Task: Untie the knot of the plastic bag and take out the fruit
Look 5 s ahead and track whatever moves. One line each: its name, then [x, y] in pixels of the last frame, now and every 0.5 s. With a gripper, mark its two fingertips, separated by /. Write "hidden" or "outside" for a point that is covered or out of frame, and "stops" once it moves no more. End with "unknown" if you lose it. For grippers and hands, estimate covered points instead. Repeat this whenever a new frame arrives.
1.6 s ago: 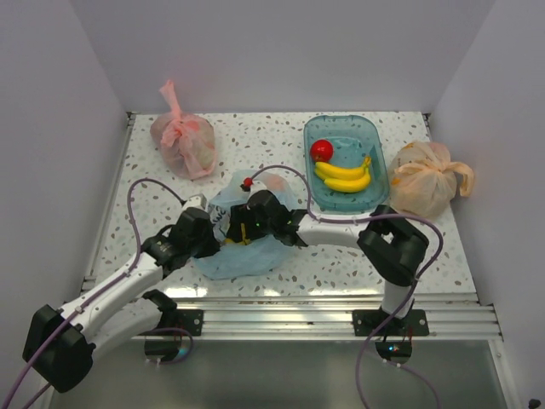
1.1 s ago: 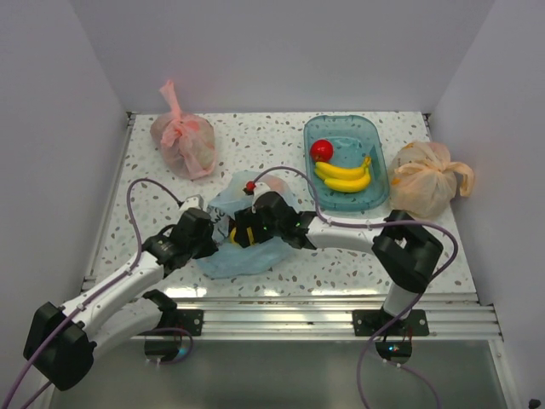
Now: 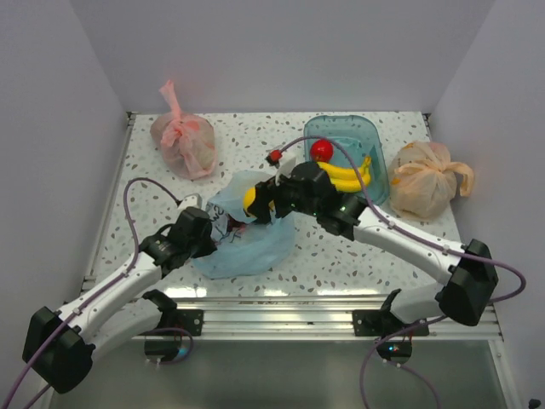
light blue plastic bag: [247, 229] [248, 229] [248, 229] [249, 229] [248, 231] [246, 234] [232, 242] [235, 236] [238, 227] [237, 234] [240, 237]
round yellow lemon: [255, 201] [288, 186] [321, 172] [350, 158] stops
dark red grape bunch: [241, 222] [243, 221] [246, 220] [248, 219] [246, 217] [243, 217] [228, 226] [229, 230] [229, 229] [236, 233] [240, 236]
oblong yellow mango: hidden hidden hidden [249, 187] [254, 189] [257, 193] [230, 207] [231, 205] [229, 206] stops
orange fruit: hidden hidden hidden hidden hidden hidden hidden [236, 244] [249, 218] [259, 218] [259, 218]
robot's left gripper: [213, 244]/[213, 244] [214, 244]/[214, 244] [216, 243]/[216, 243] [216, 244]/[216, 244] [216, 246]/[216, 246] [216, 245]/[216, 245] [215, 242]/[215, 242] [209, 237]/[209, 237] [212, 218]/[212, 218] [205, 229]/[226, 224] [215, 258]/[236, 256]
robot's right gripper: [251, 207]/[269, 194] [336, 150]/[358, 155] [333, 137]/[358, 144] [258, 196]/[275, 172] [248, 217]/[258, 190] [261, 175]/[261, 175] [227, 187]/[227, 186] [249, 195]/[249, 194] [249, 177]/[268, 164] [250, 214]/[271, 195] [278, 235]/[300, 221]

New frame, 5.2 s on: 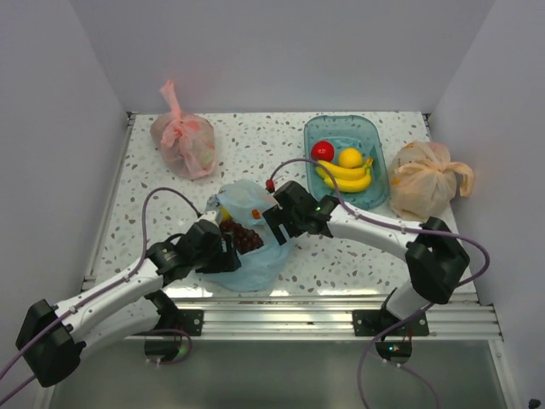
round yellow lemon: [350, 158] [350, 158] [350, 158] [350, 158] [350, 158] [350, 158] [350, 158] [350, 158] [350, 158] [354, 166] [355, 171]
dark red grape bunch: [241, 236] [241, 236] [240, 236] hidden [232, 222] [230, 214] [224, 198] [231, 152] [330, 124] [339, 142] [342, 149]
yellow banana bunch: [345, 176] [345, 176] [345, 176] [345, 176] [345, 176] [345, 176] [345, 176] [345, 176] [345, 176] [348, 184] [349, 188]
robot's left gripper: [218, 265]/[240, 263] [216, 264]/[238, 261] [212, 265]/[234, 262] [211, 263]/[234, 259] [210, 255]/[229, 251] [201, 244]/[220, 239] [198, 226]/[219, 221] [194, 222]/[218, 217] [185, 223]/[215, 220] stops
robot's right gripper: [278, 235]/[300, 220] [239, 228]/[252, 212] [234, 243]/[246, 228] [233, 249]/[247, 230] [240, 242]/[242, 238] [238, 219]/[241, 215] [224, 201]/[227, 197] [226, 154]/[230, 150] [332, 121]/[337, 121] [328, 135]/[354, 137] [268, 160]/[293, 145]

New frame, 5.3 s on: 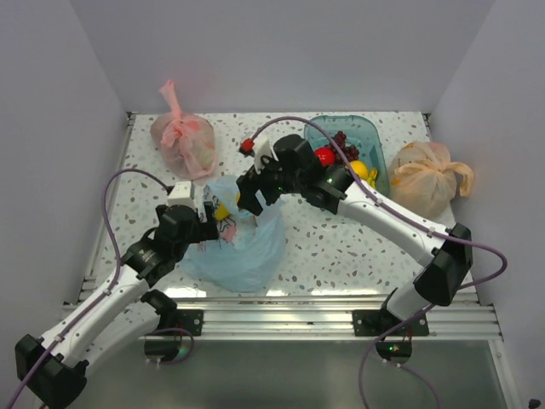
light blue plastic bag: [235, 236] [244, 235] [248, 237] [249, 237] [250, 232] stops
oblong yellow mango: [229, 206] [228, 212] [228, 214] [231, 212] [237, 210] [240, 212] [236, 217] [237, 219] hidden [238, 216] [235, 221]
orange fruit: [259, 219] hidden [267, 222] [267, 218] [268, 212] [259, 208] [241, 203] hidden hidden hidden hidden
robot's left gripper: [184, 222]/[215, 220] [185, 223]/[215, 221] [196, 225]/[225, 226] [195, 224]/[225, 224] [210, 208]/[231, 207] [224, 179]/[224, 179] [220, 225]/[220, 225] [214, 228]/[214, 228] stops
robot's right gripper: [239, 203]/[255, 182] [258, 238]/[270, 225] [270, 229]/[290, 215] [263, 207]/[286, 194] [266, 199]/[290, 190] [265, 198]/[286, 191] [253, 201]/[274, 191] [238, 233]/[252, 217] [233, 241]/[241, 230] [226, 213]/[239, 195] [233, 230]/[243, 212]

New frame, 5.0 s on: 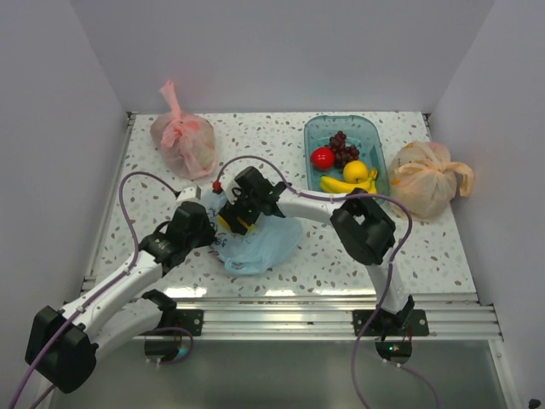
oblong yellow mango: [235, 222] [243, 207] [251, 190] [296, 179] [330, 175] [330, 165] stops
orange fruit: hidden hidden [236, 197] hidden hidden hidden hidden hidden hidden hidden [248, 212]
robot's left gripper: [213, 231]/[213, 231] [207, 223]/[207, 223] [204, 221]/[204, 221] [207, 222]/[207, 222] [209, 219]/[209, 219] [208, 219]/[208, 219] [208, 218]/[208, 218] [203, 217]/[220, 219] [207, 175]/[237, 184] [221, 186]/[245, 197] [243, 176]/[243, 176]
robot's right gripper: [233, 230]/[243, 213] [245, 232]/[253, 217] [253, 215]/[264, 200] [305, 159]/[324, 153] [320, 172]/[338, 171] [317, 165]/[341, 165] [280, 170]/[305, 157] [262, 224]/[286, 211] [273, 223]/[298, 216] [273, 224]/[298, 218] [270, 232]/[294, 225]

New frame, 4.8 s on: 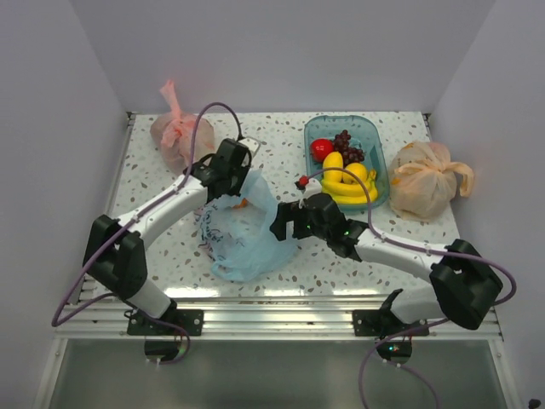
light blue plastic bag: [246, 228] [249, 225] [249, 232] [245, 237] [245, 239] [245, 239] [246, 240] [246, 242] [246, 245] [247, 248] [248, 251]
orange fruit: [239, 200] [260, 229] [261, 231] [264, 234] [257, 232] [254, 228] [252, 229] [249, 232] [261, 224] [293, 198] [324, 174]
robot's left gripper: [235, 185]/[235, 185] [237, 187]/[237, 187] [235, 206]/[235, 206] [231, 208]/[231, 208] [228, 218]/[228, 218] [226, 222]/[226, 222] [227, 222]/[227, 222] [225, 225]/[225, 225] [223, 225]/[223, 225] [223, 226]/[223, 226] [231, 233]/[232, 233]
robot's right gripper: [271, 227]/[295, 221] [270, 229]/[294, 222] [251, 218]/[273, 204] [272, 247]/[282, 242] [268, 246]/[274, 244] [255, 229]/[272, 219] [243, 232]/[257, 220] [242, 239]/[260, 223] [244, 235]/[258, 220] [278, 177]/[298, 166] [313, 173]/[334, 172]

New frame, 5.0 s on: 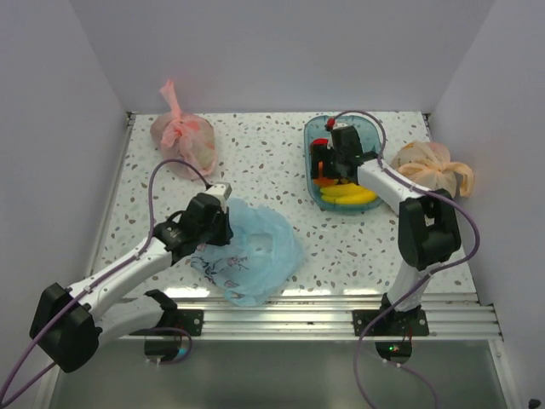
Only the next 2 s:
robot's left gripper: [232, 233]/[232, 233] [219, 223]/[243, 227] [178, 185]/[212, 183] [121, 206]/[155, 194] [117, 220]/[150, 205]
robot's right gripper: [312, 174]/[334, 172] [320, 156]/[349, 155] [381, 154]/[419, 158] [393, 195]/[430, 200] [395, 202]/[431, 207]

